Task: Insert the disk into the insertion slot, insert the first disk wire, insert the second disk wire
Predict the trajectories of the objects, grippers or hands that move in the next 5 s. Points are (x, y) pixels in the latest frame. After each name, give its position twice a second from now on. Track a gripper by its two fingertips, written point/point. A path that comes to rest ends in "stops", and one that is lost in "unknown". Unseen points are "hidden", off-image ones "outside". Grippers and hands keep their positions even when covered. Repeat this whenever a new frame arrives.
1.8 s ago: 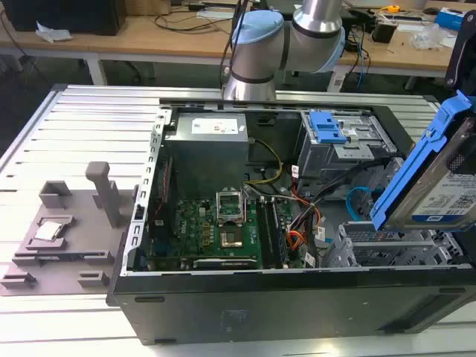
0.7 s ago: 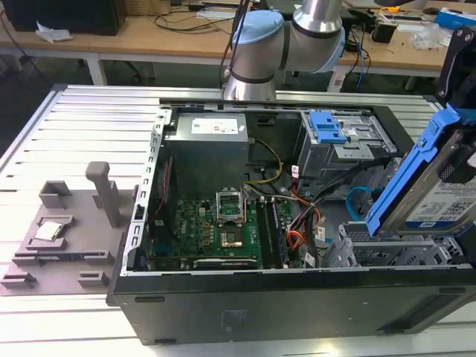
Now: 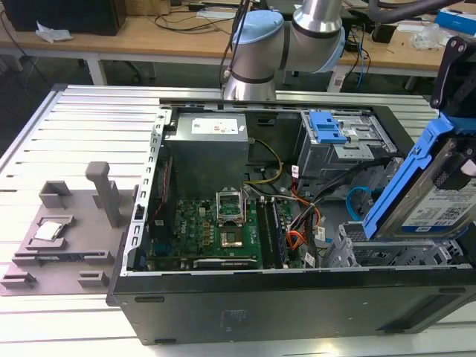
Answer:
hard disk in blue caddy: (452, 181) (449, 184) (447, 187) (444, 190) (440, 189) (437, 188) (431, 188) (427, 189) (424, 191) (419, 194) (415, 200)
gripper: (428, 160)/(443, 181) (426, 163)/(441, 184) (424, 166)/(438, 187) (422, 169)/(436, 190) (420, 172)/(433, 193) (415, 169)/(427, 189) (408, 167)/(420, 186) (405, 170)/(416, 189) (402, 171)/(413, 190) (398, 176)/(409, 194) (394, 182)/(404, 201)

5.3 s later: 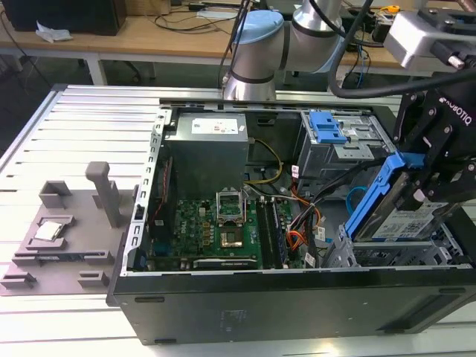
hard disk in blue caddy: (413, 204) (410, 207) (407, 211) (404, 215) (394, 229) (373, 257) stops
gripper: (392, 186)/(402, 204) (389, 189)/(399, 208) (387, 193)/(396, 212) (384, 197)/(393, 216) (383, 199)/(392, 218) (382, 197)/(393, 220) (381, 198)/(392, 220) (385, 206)/(387, 212) (386, 209)/(386, 210) (386, 209)/(386, 210) (394, 209)/(394, 210)

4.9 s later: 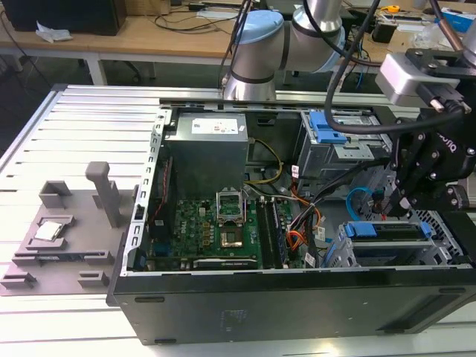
gripper: (392, 209)/(392, 210) (400, 210)/(400, 210) (402, 213)/(403, 213) (403, 213)/(403, 213) (403, 213)/(403, 213) (403, 213)/(404, 213) (398, 199)/(398, 199) (400, 195)/(400, 196) (397, 190)/(404, 201) stops

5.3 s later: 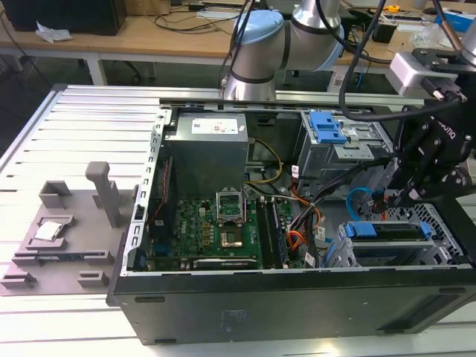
red-orange power cable with black connector: (386, 204) (386, 204) (386, 204) (385, 204) (386, 206) (388, 208) (389, 210) (391, 213) stops
gripper: (392, 187)/(400, 203) (389, 191)/(397, 206) (390, 192)/(397, 207) (392, 198)/(395, 202) (393, 198)/(395, 203) (394, 198)/(396, 203) (394, 201)/(397, 205) (398, 210)/(400, 214) (398, 214)/(400, 219) (397, 216)/(400, 220) (395, 218)/(398, 223)

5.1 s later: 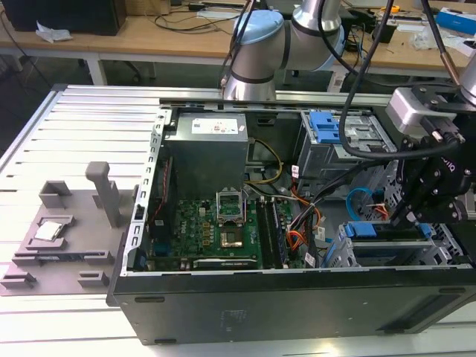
gripper: (395, 218)/(398, 223) (400, 216)/(402, 220) (400, 216)/(402, 220) (400, 216)/(402, 221) (401, 217)/(403, 222) (402, 217)/(404, 221) (400, 218)/(403, 223) (400, 219)/(402, 224) (399, 216)/(403, 226) (408, 204)/(414, 214) (412, 200)/(417, 210)

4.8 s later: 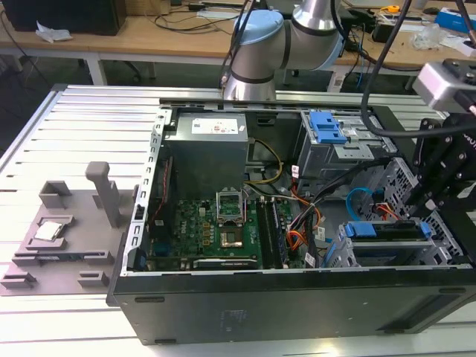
gripper: (410, 202)/(415, 212) (413, 198)/(418, 208) (419, 197)/(419, 198) (425, 190)/(425, 190) (430, 184)/(430, 184) (430, 184)/(430, 184) (430, 184)/(430, 184) (430, 184)/(430, 184) (423, 175)/(434, 192) (414, 175)/(424, 192) (407, 175)/(417, 192)

